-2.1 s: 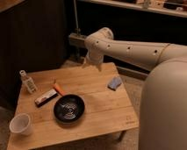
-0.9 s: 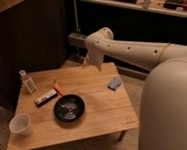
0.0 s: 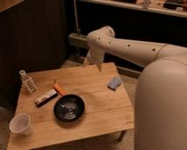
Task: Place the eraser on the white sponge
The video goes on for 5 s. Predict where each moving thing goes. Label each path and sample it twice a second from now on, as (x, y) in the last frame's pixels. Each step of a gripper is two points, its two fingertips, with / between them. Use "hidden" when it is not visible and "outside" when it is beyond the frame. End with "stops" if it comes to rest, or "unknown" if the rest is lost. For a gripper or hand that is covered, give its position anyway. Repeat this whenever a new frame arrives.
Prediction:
robot's right gripper: (84, 66)/(100, 70) (89, 67)/(100, 76) (89, 67)/(100, 78) (83, 75)/(93, 87) (77, 73)/(86, 85) (73, 74)/(83, 86) (60, 83)/(72, 94) (53, 80)/(65, 91) (60, 82)/(70, 94) (60, 82)/(70, 95) (47, 78)/(58, 92)

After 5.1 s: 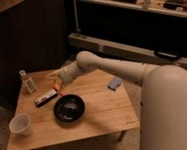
black and white eraser: (46, 98) (46, 98) (46, 98) (46, 98) (46, 98) (46, 98) (47, 98) (50, 96) (68, 85) (88, 80) (103, 80)
orange carrot: (59, 89) (59, 89) (59, 89) (59, 89) (59, 88) (60, 88) (61, 88) (62, 87) (64, 86) stops
robot's right gripper: (45, 79)/(57, 92) (38, 82)/(51, 94) (39, 84)/(52, 95) (41, 87)/(53, 97) (42, 89)/(53, 99) (44, 91)/(55, 100) (47, 95)/(52, 99) (54, 94)/(54, 95) (74, 84)/(74, 84) (94, 79)/(95, 80) (109, 82)/(109, 83)

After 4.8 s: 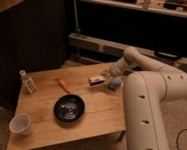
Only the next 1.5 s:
black and white eraser: (99, 80) (109, 80) (111, 80) (113, 81)
robot's right gripper: (103, 81)/(104, 81) (113, 80)/(114, 81) (116, 79)/(116, 80) (117, 82)/(118, 84)

